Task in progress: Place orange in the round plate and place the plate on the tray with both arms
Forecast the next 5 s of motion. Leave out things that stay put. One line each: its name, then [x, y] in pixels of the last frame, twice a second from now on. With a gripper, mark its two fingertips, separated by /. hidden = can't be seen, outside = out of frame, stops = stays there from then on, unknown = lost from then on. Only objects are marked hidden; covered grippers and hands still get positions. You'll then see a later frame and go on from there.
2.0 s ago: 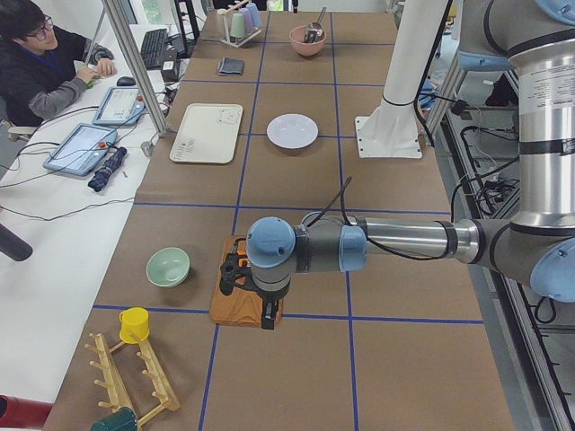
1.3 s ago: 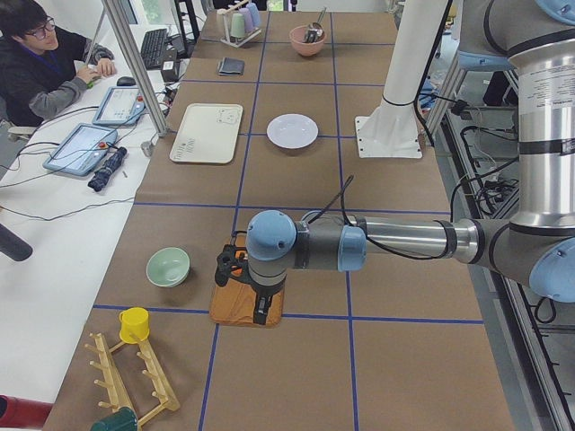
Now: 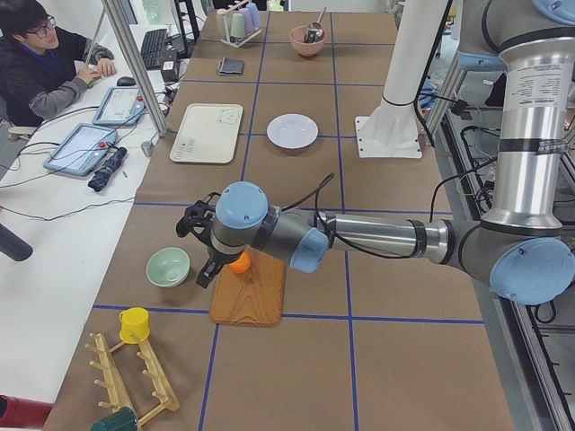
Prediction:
orange: [240, 262] [240, 262] [240, 262] [240, 262] [240, 262] [239, 259] [234, 233] [229, 207] [244, 157] [266, 134] [284, 127]
robot's left gripper: [207, 279]/[227, 251] [216, 271]/[231, 244] [223, 282]/[235, 256] [227, 273]/[237, 248] [232, 269]/[241, 246] [234, 272]/[243, 251] [236, 264]/[243, 247] [225, 224]/[232, 206] [241, 166]/[244, 151] [270, 136]/[271, 123] [285, 134]/[285, 123]
robot's right gripper: [282, 8]/[279, 2] [277, 22]/[278, 16] [278, 41]/[280, 32] [279, 47]/[281, 37] [279, 49]/[281, 39] [279, 49]/[281, 39] [279, 49]/[281, 40] [278, 50]/[280, 40] [277, 57]/[277, 48] [280, 71]/[277, 63] [286, 83]/[281, 74]

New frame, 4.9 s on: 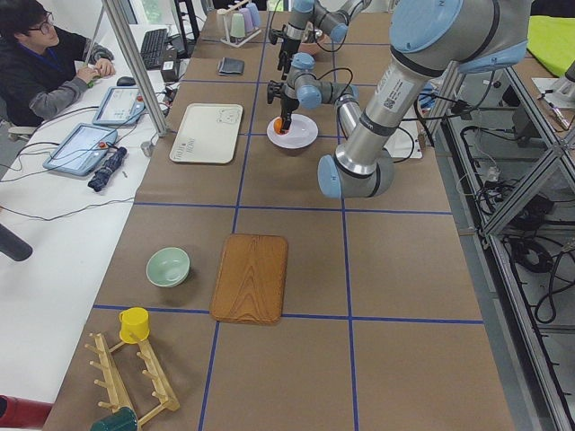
orange: [281, 126] [290, 129] [292, 130] [292, 131] hidden hidden hidden [292, 131] stops
robot's left gripper: [281, 134]/[281, 123] [291, 137]/[291, 126] [287, 129]/[288, 115] [252, 140]/[258, 124] [205, 186]/[221, 169] [192, 283]/[206, 252] [220, 333]/[232, 298] [229, 339]/[241, 305] stops
robot's right gripper: [284, 81]/[280, 72] [287, 86]/[283, 76] [287, 86]/[283, 77] [286, 86]/[283, 76] [290, 90]/[290, 82] [294, 97]/[299, 91] [299, 102]/[308, 99] [310, 113]/[319, 113] [308, 120]/[316, 120] [302, 123]/[308, 123] [300, 125]/[306, 124]

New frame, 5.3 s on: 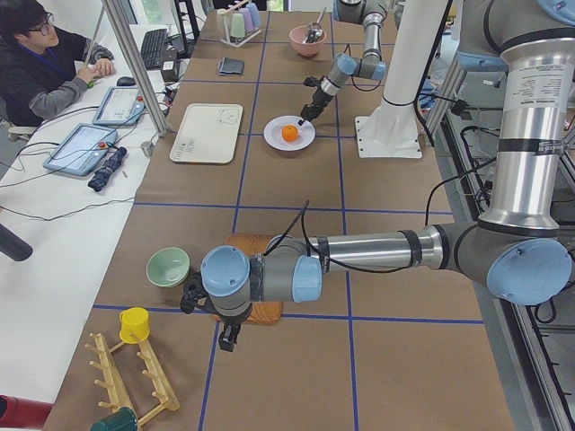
orange: [289, 133] [289, 134] [289, 134] [287, 134] [283, 135] [278, 138] [265, 129] [252, 118] [237, 111] [217, 116] [198, 121]
round white plate: [289, 133] [289, 134] [288, 134] [286, 134] [284, 133] [283, 131] [272, 122] [258, 111] [243, 105] [224, 111] [204, 117]
robot's right gripper: [300, 126]/[306, 125] [300, 126]/[305, 126] [301, 127]/[303, 127] [298, 123]/[301, 123] [295, 118]/[297, 118] [293, 114]/[294, 114] [290, 109]/[291, 109] [279, 98]/[280, 98] [255, 88]/[256, 88] [230, 96]/[231, 96] [220, 105]/[221, 106]

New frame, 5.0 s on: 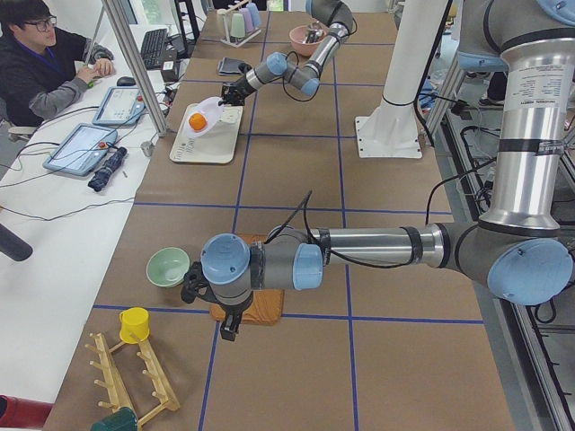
robot's left gripper: [234, 331]/[245, 296] [234, 330]/[245, 296] [233, 329]/[244, 295] [234, 329]/[245, 295] [234, 330]/[245, 295] [235, 324]/[248, 290] [241, 319]/[254, 285] stops
robot's right gripper: [220, 105]/[221, 106] [218, 110]/[219, 111] [221, 112]/[226, 115] [238, 111]/[251, 117] [238, 96]/[252, 95] [245, 58]/[252, 53] [257, 26]/[257, 19] [274, 7]/outside [285, 2]/outside [288, 3]/outside [288, 5]/outside

